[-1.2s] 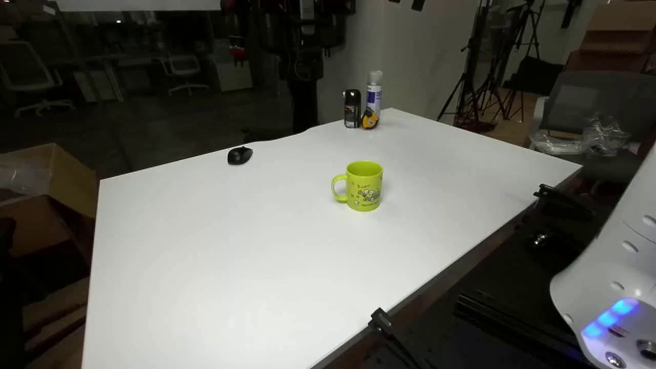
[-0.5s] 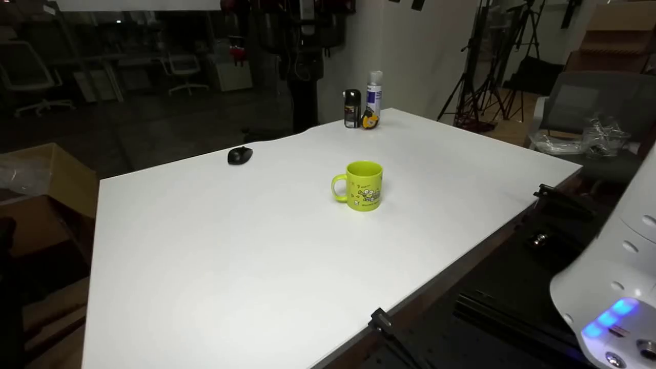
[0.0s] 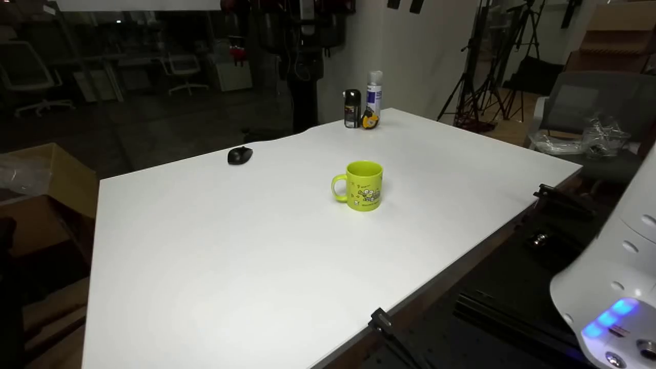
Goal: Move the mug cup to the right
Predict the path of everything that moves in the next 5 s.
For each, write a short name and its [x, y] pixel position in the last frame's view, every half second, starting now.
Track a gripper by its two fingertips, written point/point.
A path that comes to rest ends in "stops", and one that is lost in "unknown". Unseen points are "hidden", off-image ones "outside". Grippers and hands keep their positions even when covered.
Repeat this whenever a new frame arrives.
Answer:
black robot gripper: [393, 7]/[415, 12] [380, 60]/[402, 52] [358, 106]/[379, 95] [352, 132]/[372, 120] [362, 139]/[381, 125] [370, 146]/[388, 131] [370, 158]/[388, 143] [369, 171]/[388, 155] [368, 179]/[384, 164] [367, 178]/[376, 169] [368, 175]/[372, 171]

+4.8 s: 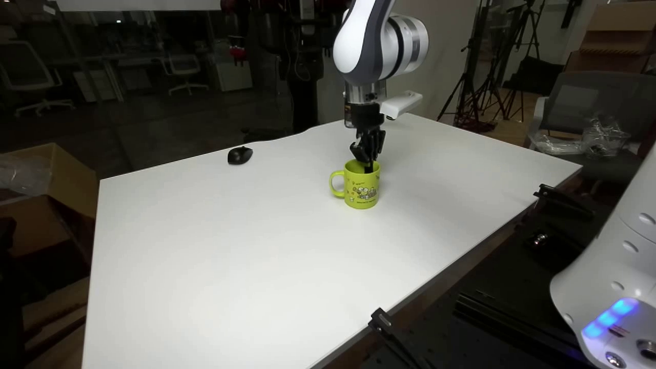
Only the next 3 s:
lime green mug: [358, 184] [358, 184] [356, 175] [355, 157] [351, 154] [347, 152] [344, 150]
black robot gripper: [368, 175]/[372, 171] [368, 175]/[371, 171] [366, 167]/[369, 163] [366, 148]/[369, 145] [361, 144]/[365, 142] [353, 142]/[362, 140] [344, 141]/[359, 137]

